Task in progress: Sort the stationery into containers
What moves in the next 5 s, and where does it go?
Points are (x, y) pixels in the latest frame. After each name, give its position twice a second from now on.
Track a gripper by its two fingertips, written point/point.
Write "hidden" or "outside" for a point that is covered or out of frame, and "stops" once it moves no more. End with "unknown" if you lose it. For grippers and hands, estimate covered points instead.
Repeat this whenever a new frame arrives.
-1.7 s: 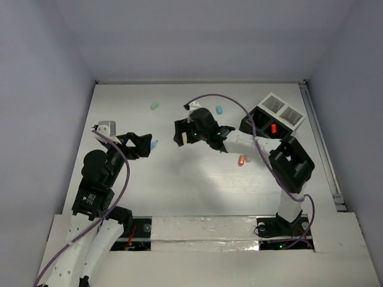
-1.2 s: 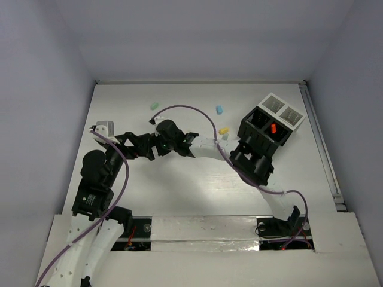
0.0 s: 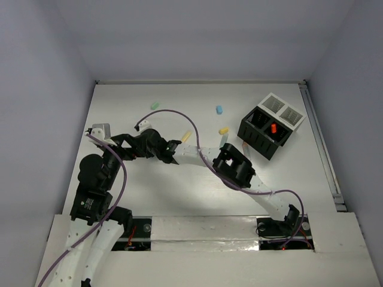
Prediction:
blue highlighter: hidden hidden (169, 131) (171, 132) (172, 131) (172, 130) (171, 131) (172, 144) (173, 150) stops
left gripper: (145, 133)/(142, 150) (145, 133)/(143, 149) (151, 134)/(147, 149) (164, 139)/(157, 150) (176, 141)/(167, 150) (182, 139)/(176, 146) (179, 138)/(175, 142) (178, 151)/(174, 153) (179, 158)/(176, 159) stops
right gripper: (144, 156)/(151, 156) (153, 158)/(158, 157) (161, 137)/(166, 139) (165, 126)/(170, 128) (167, 126)/(172, 128) (168, 125)/(173, 128) (167, 126)/(172, 129) (176, 121)/(188, 128) (197, 114)/(212, 118) (209, 112)/(225, 112) (209, 116)/(221, 116)

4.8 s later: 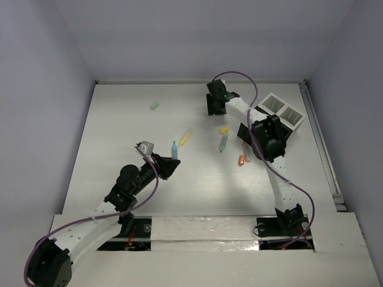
blue highlighter: (174, 152) (173, 152) (169, 149) (165, 148) (165, 148) (166, 149) (166, 149) (166, 149) (166, 149) (166, 149) (169, 151)
blue cap: hidden hidden (196, 142) hidden hidden hidden (201, 178) hidden hidden (205, 172) hidden
left gripper: (180, 160)/(177, 161) (179, 159)/(176, 160) (176, 157)/(172, 158) (173, 155)/(169, 156) (173, 155)/(169, 156) (173, 156)/(169, 156) (173, 156)/(169, 157) (173, 156)/(169, 157) (173, 156)/(169, 157) (173, 156)/(170, 157) (176, 158)/(172, 159)
right gripper: (209, 115)/(223, 114) (209, 119)/(216, 121) (197, 149)/(201, 153) (202, 181)/(207, 185) (199, 178)/(206, 182) (197, 186)/(208, 184) (195, 187)/(209, 183) (196, 181)/(205, 177) (198, 177)/(206, 175) (200, 170)/(206, 170) (183, 127)/(186, 130)

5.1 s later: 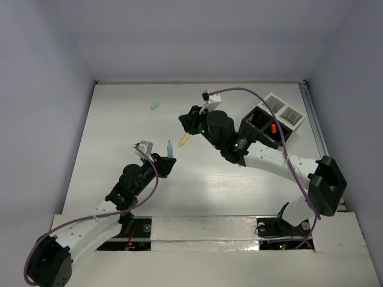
blue highlighter: (170, 151) (170, 151) (168, 150) (168, 150) (167, 150) (167, 151) (167, 152) (168, 151) (172, 150) (176, 150) (178, 151)
blue cap: hidden (167, 130) (166, 134) (164, 136) (164, 137) hidden hidden (167, 140) (172, 139) (177, 139) hidden
left gripper: (177, 158)/(173, 159) (177, 158)/(173, 159) (175, 157)/(171, 158) (174, 157)/(171, 157) (174, 157)/(170, 158) (173, 159)/(170, 159) (174, 160)/(170, 160) (176, 159)/(172, 160) (179, 158)/(175, 159) (182, 159)/(178, 159) (183, 154)/(178, 158)
right gripper: (179, 118)/(183, 122) (163, 127)/(167, 130) (160, 130)/(164, 134) (159, 132)/(163, 136) (159, 135)/(163, 139) (160, 139)/(164, 142) (160, 140)/(164, 144) (162, 140)/(166, 143) (167, 139)/(171, 142) (172, 139)/(177, 142) (174, 138)/(178, 142)

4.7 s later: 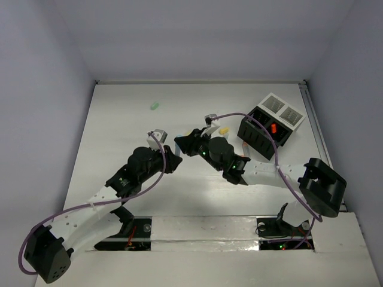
blue highlighter: (178, 150) (178, 152) (196, 115) (260, 88) hidden hidden hidden hidden hidden hidden hidden
blue cap: (179, 139) hidden hidden hidden hidden hidden (266, 104) stops
left gripper: (183, 158)/(178, 158) (183, 152)/(178, 157) (183, 155)/(174, 154) (186, 158)/(171, 152) (184, 158)/(169, 152) (182, 156)/(166, 151) (182, 154)/(172, 155) (180, 143)/(174, 151) (175, 123)/(151, 128) (171, 110)/(137, 109) (169, 107)/(140, 104)
right gripper: (174, 139)/(178, 142) (174, 138)/(178, 142) (195, 101)/(198, 106) (260, 81)/(264, 84) (268, 89)/(272, 92) (266, 94)/(290, 96) (261, 91)/(273, 96) (227, 106)/(234, 113) (201, 128)/(210, 136) (193, 149)/(204, 157) (192, 158)/(204, 166)

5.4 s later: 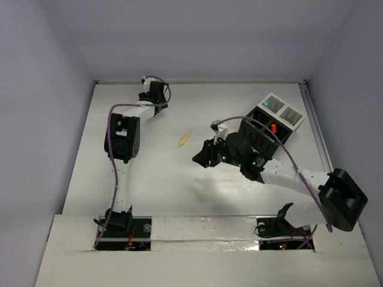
green highlighter: hidden hidden hidden hidden hidden hidden (220, 144) (206, 152) (196, 161) (192, 162) (185, 153)
left gripper: (168, 106)/(142, 103) (165, 106)/(147, 104) (161, 110)/(151, 109) (177, 141)/(170, 140) (192, 164)/(186, 163) (196, 162)/(183, 161) (197, 154)/(180, 156) (192, 145)/(184, 152) (192, 151)/(187, 155) (190, 153)/(187, 156) (180, 146)/(177, 149)
right gripper: (192, 158)/(204, 166) (192, 158)/(204, 166) (193, 158)/(205, 166) (201, 154)/(211, 163) (218, 152)/(229, 155) (221, 148)/(230, 150) (217, 145)/(224, 147) (202, 150)/(208, 154) (192, 160)/(197, 162) (188, 163)/(195, 158) (186, 161)/(194, 148)

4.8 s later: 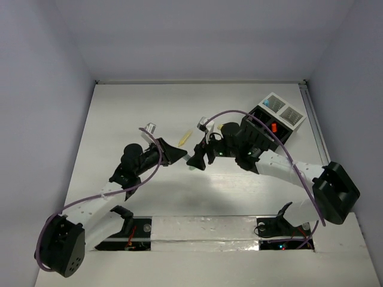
green highlighter: (189, 160) (180, 148) (176, 147) (175, 148) (175, 151) (189, 176) (186, 182) (181, 183) (180, 183) (174, 166) (168, 154)
left gripper: (187, 152)/(184, 154) (173, 142)/(171, 145) (167, 141)/(166, 144) (166, 142)/(165, 146) (174, 153)/(167, 153) (180, 176)/(175, 177) (181, 189)/(179, 191) (181, 192)/(178, 192) (180, 193)/(177, 192) (177, 175)/(174, 175) (174, 163)/(171, 163)
right gripper: (186, 163)/(195, 149) (185, 159)/(190, 146) (176, 160)/(180, 147) (173, 154)/(176, 149) (177, 154)/(180, 150) (192, 180)/(193, 175) (189, 186)/(189, 181) (183, 189)/(183, 183) (181, 188)/(181, 182) (184, 180)/(187, 166) (193, 173)/(198, 166)

